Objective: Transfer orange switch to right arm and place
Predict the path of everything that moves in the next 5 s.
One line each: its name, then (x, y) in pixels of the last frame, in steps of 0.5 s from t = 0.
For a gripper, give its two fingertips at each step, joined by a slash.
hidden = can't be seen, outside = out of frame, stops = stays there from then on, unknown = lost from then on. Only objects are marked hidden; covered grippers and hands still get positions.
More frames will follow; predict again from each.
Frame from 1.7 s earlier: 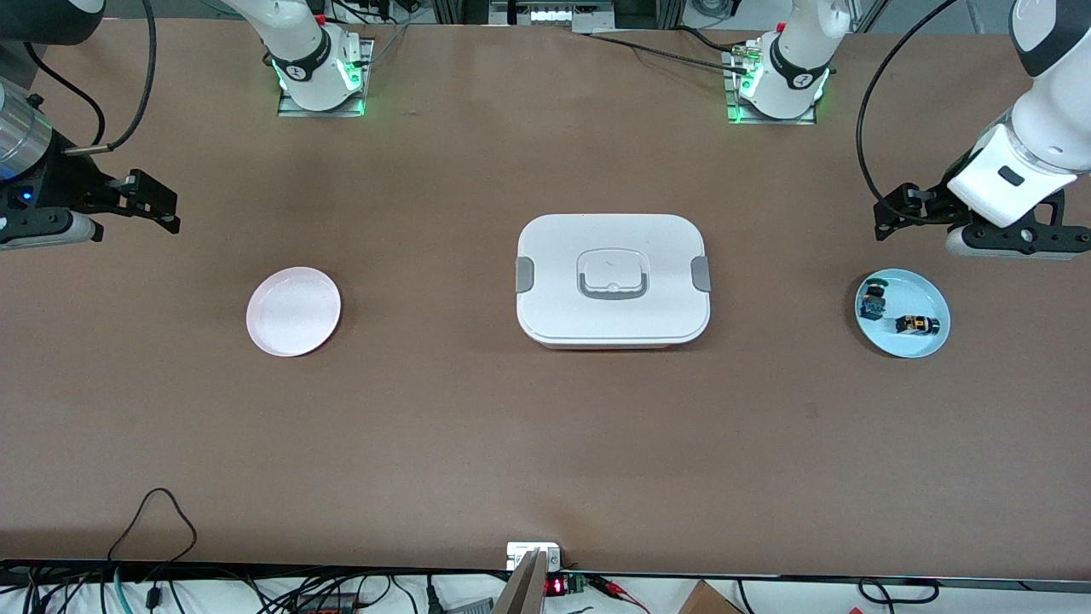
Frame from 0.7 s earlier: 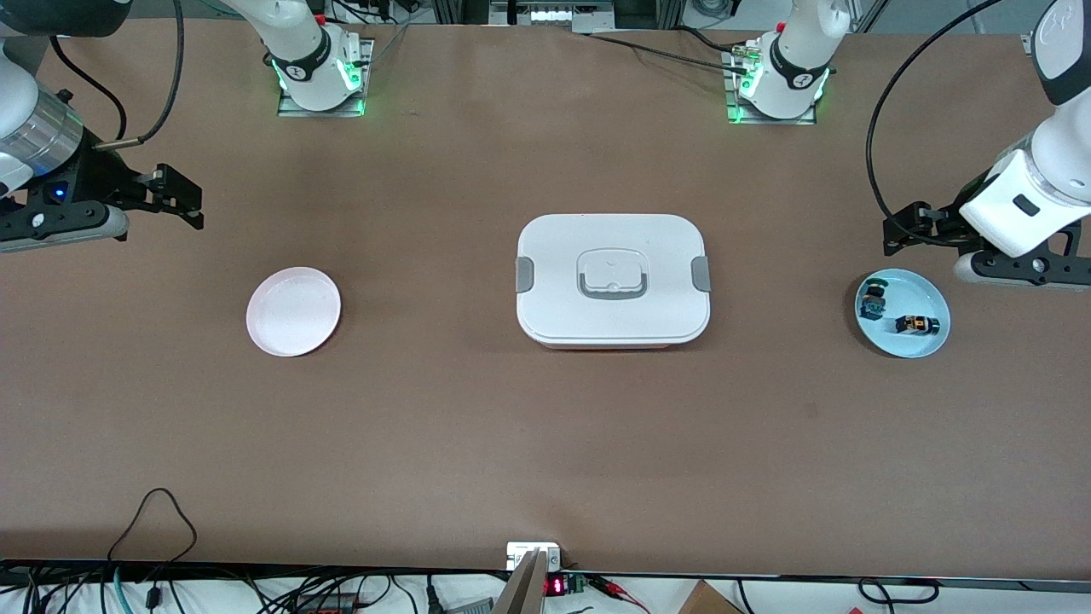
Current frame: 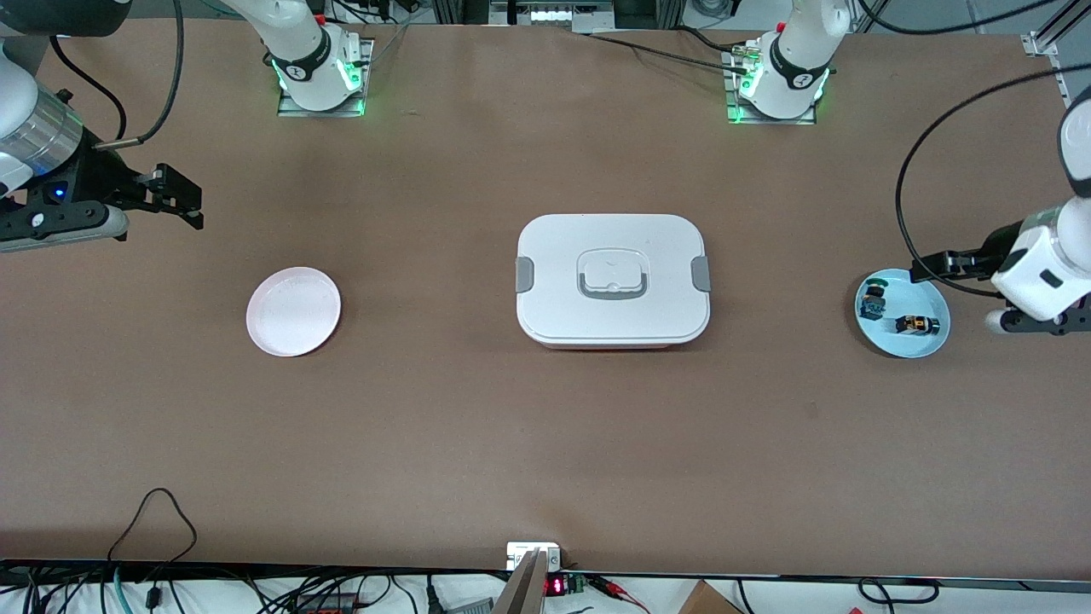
orange switch: (917, 326) (917, 326) (917, 326) (917, 326) (917, 326) (917, 326) (917, 322) (909, 308) (862, 291) (763, 287) (646, 281)
robot's left gripper: (914, 276)/(975, 275) (911, 312)/(968, 309) (920, 337)/(971, 337) (908, 332)/(955, 333) (901, 326)/(946, 327) (901, 328)/(935, 330) (900, 327)/(934, 330) (912, 315)/(949, 321) (861, 289)/(890, 305) (766, 273)/(772, 304) (659, 261)/(649, 302)
robot's right gripper: (127, 234)/(197, 224) (127, 234)/(196, 224) (127, 234)/(196, 224) (128, 234)/(198, 223) (128, 234)/(198, 223) (128, 234)/(198, 223) (129, 234)/(199, 223) (126, 241)/(197, 230) (117, 242)/(188, 232) (113, 248)/(181, 241) (218, 240)/(271, 221)

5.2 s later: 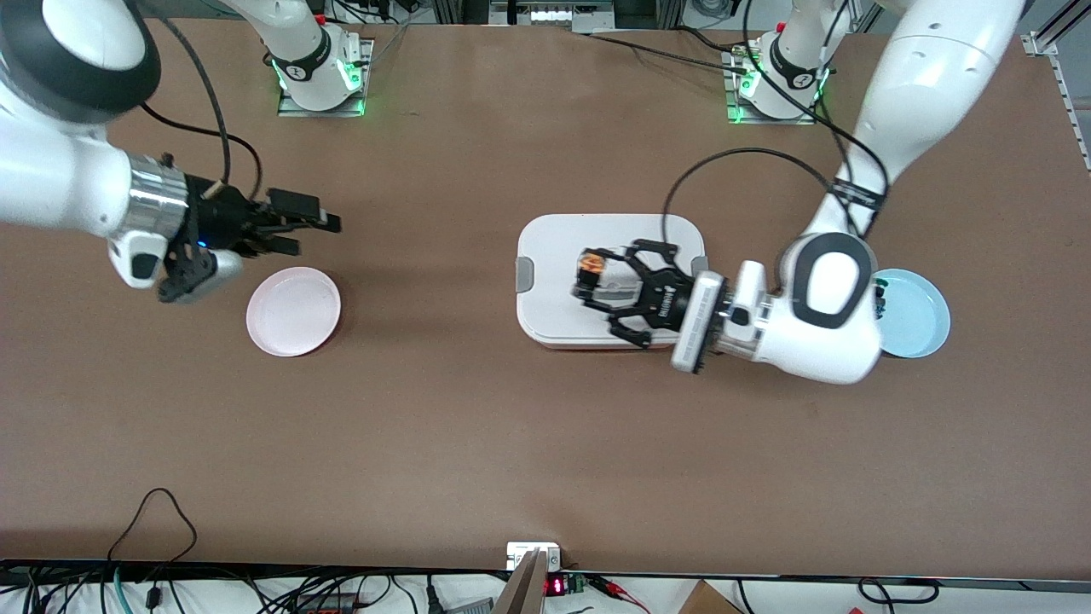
orange switch: (590, 275) (494, 271) (478, 274) (476, 276) (475, 277) (474, 278) (427, 281) (353, 286) (287, 292) (266, 302) (296, 304)
robot's left gripper: (596, 253)/(585, 298) (498, 248)/(490, 295) (480, 252)/(476, 300) (479, 254)/(475, 301) (478, 255)/(475, 302) (478, 254)/(475, 303) (493, 238)/(487, 303) (587, 241)/(585, 304) (714, 247)/(737, 297) (782, 225)/(833, 259) (838, 217)/(902, 241)
robot's right gripper: (296, 247)/(335, 225) (400, 275)/(414, 266) (453, 281)/(456, 280) (481, 281)/(486, 279) (488, 282)/(490, 281) (488, 282)/(490, 282) (477, 290)/(478, 290) (404, 293)/(409, 290) (271, 300)/(285, 296) (263, 313)/(278, 309) (289, 314)/(304, 311)

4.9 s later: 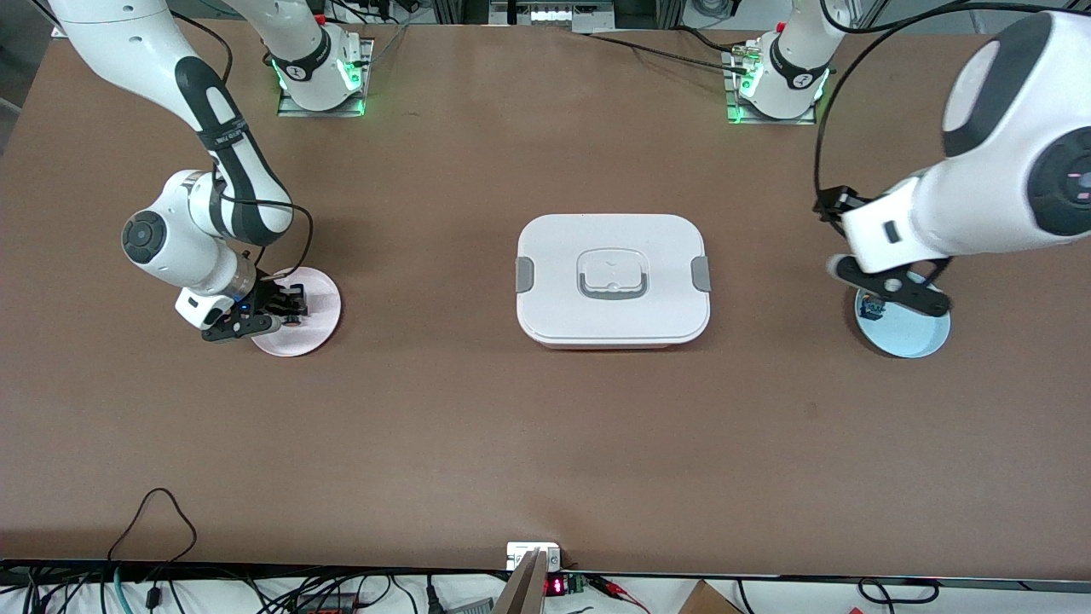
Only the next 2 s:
robot's left gripper: (825, 214)/(887, 240) (898, 262)/(970, 274) (874, 228)/(943, 237) (871, 227)/(940, 236) (886, 228)/(955, 234)
robot's right gripper: (287, 314)/(302, 311) (293, 313)/(317, 309) (259, 315)/(304, 306) (185, 268)/(243, 256) (122, 208)/(188, 195)

